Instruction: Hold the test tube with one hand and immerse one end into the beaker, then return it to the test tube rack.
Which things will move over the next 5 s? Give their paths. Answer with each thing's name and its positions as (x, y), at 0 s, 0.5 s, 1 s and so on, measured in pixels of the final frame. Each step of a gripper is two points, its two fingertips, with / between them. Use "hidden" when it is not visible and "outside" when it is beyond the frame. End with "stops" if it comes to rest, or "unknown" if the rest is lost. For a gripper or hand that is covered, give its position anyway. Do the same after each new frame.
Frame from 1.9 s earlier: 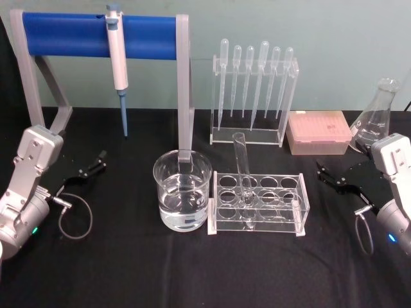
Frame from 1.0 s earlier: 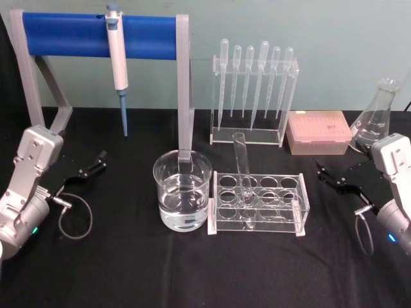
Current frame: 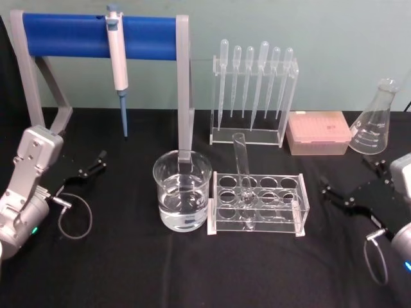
glass test tube: (245, 180) (245, 180) (245, 180) (245, 180) (245, 180) (247, 168) (251, 151) (253, 145) stops
robot's right gripper: (324, 182)/(363, 161) (269, 199)/(301, 173) (235, 185)/(262, 157) (226, 174)/(250, 149) (230, 167)/(242, 156) (234, 158)/(241, 152) (242, 133)/(250, 127) stops

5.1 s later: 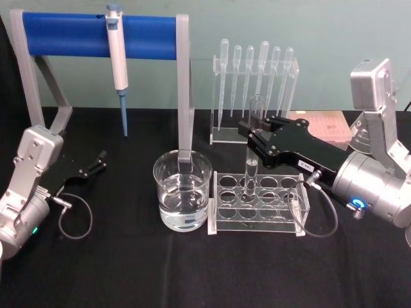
glass test tube: (253, 145) (253, 145) (253, 145) (253, 145) (235, 136) (204, 122) (187, 138) (184, 162) (184, 169) stops
robot's right gripper: (243, 130)/(250, 124) (243, 130)/(250, 124) (243, 130)/(250, 124) (243, 130)/(250, 124) (241, 127)/(249, 121) (195, 96)/(202, 88) (174, 124)/(181, 117) (172, 151)/(178, 144) stops

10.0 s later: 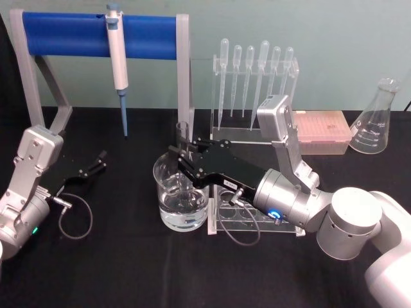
glass test tube: (184, 167) (184, 167) (184, 167) (184, 167) (184, 167) (184, 167) (184, 167) (184, 167) (184, 163) (185, 141) (225, 95)
robot's right gripper: (173, 153)/(179, 147) (173, 153)/(179, 147) (173, 153)/(179, 147) (173, 153)/(179, 147) (173, 153)/(179, 147) (173, 153)/(179, 147) (173, 153)/(179, 147) (173, 153)/(179, 147) (173, 153)/(179, 147) (173, 121)/(181, 113) (211, 77)/(219, 69)

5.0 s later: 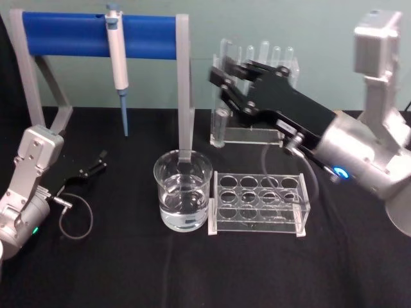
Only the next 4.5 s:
glass test tube: (225, 95) (259, 133) (259, 149) (257, 160) (253, 169) (249, 177) (244, 182) stops
robot's right gripper: (211, 77)/(219, 69) (248, 117)/(257, 110) (251, 136)/(259, 130) (249, 147)/(257, 140) (244, 157)/(252, 151) (236, 164)/(243, 157) (235, 172)/(244, 164) (252, 195)/(278, 173) (329, 186)/(370, 169) (327, 179)/(366, 164)

